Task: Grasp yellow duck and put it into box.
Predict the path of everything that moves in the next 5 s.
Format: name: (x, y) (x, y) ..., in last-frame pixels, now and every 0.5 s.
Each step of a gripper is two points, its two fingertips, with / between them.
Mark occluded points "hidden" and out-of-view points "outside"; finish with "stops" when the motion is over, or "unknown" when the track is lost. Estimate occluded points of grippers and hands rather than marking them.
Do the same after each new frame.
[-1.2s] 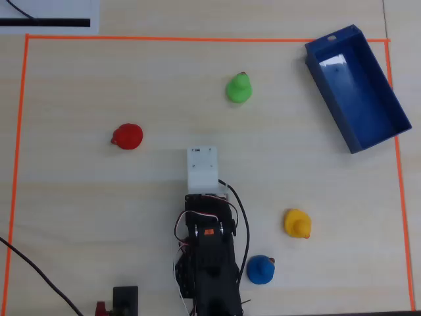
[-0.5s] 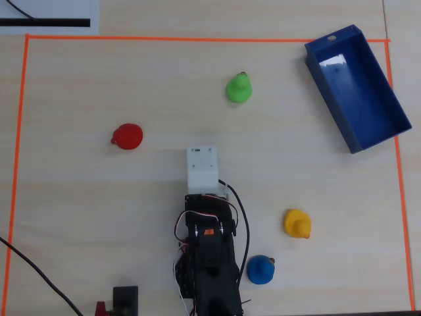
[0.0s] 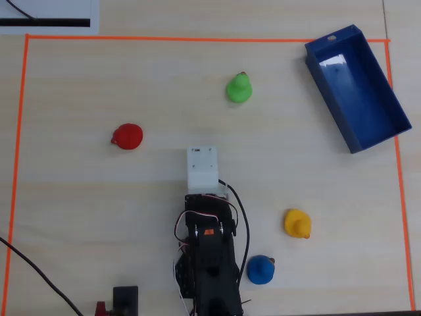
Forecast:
gripper: (205, 196)/(205, 196) (205, 196)/(205, 196) (205, 196)/(205, 196) (205, 196)/(205, 196) (208, 169)/(208, 169) (270, 133)/(261, 120) (320, 190)/(325, 159) (300, 226)/(314, 194) (301, 241)/(317, 201) (297, 245)/(310, 207) (289, 246)/(297, 214)

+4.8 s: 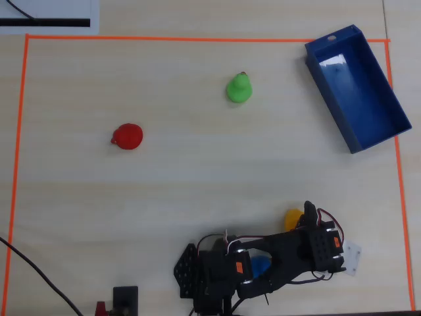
yellow duck: (298, 224) hidden hidden (367, 172) (384, 115) (376, 100) (369, 98) (369, 104) stops
gripper: (291, 246)/(303, 208) (294, 243)/(295, 235) (316, 237)/(316, 234) (353, 122)/(353, 118) (385, 84)/(385, 81) (371, 103)/(370, 100) (367, 105)/(365, 90) (375, 97)/(375, 84) (255, 96)/(255, 96) (205, 187)/(205, 187) (204, 196)/(204, 196)

